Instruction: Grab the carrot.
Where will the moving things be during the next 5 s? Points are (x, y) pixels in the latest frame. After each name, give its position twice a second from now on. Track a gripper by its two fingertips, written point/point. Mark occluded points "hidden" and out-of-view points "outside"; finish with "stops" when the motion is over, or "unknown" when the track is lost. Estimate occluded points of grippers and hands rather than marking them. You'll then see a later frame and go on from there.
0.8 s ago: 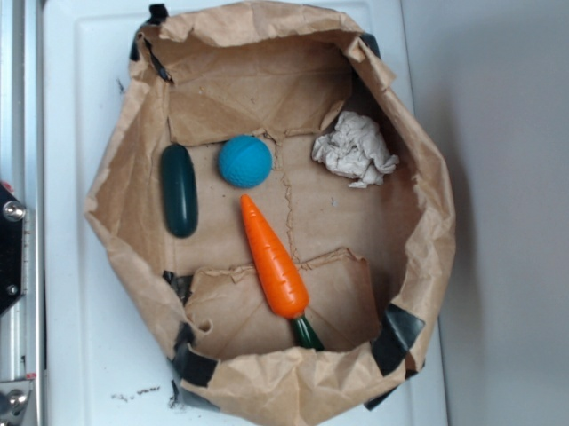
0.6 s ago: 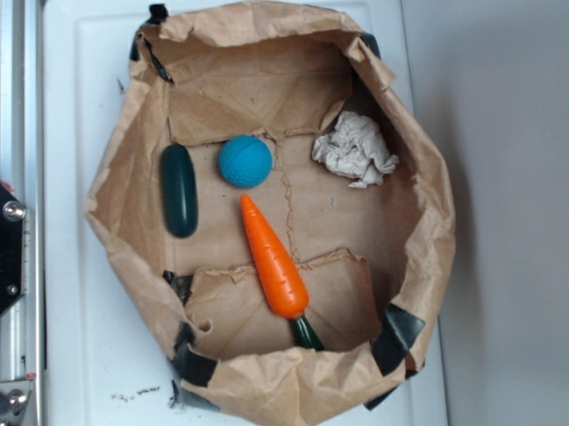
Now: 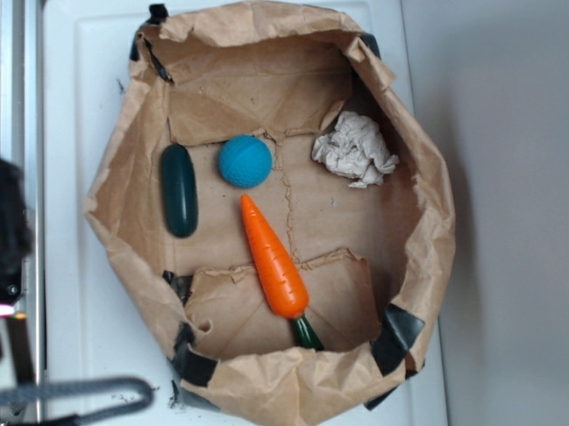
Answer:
orange toy carrot: (279, 270) (279, 270) hidden hidden hidden (279, 270) (279, 270) (272, 272) (277, 277) (291, 246) (300, 213)
black robot gripper: outside (72, 196)/(50, 321) (233, 180)/(210, 304) (302, 167)/(278, 289) (311, 162)/(286, 280) (293, 134)/(268, 243) (276, 170)/(247, 271) (283, 225)/(245, 308) (300, 255)/(273, 309) (315, 231)/(294, 274) (324, 197)/(302, 242)

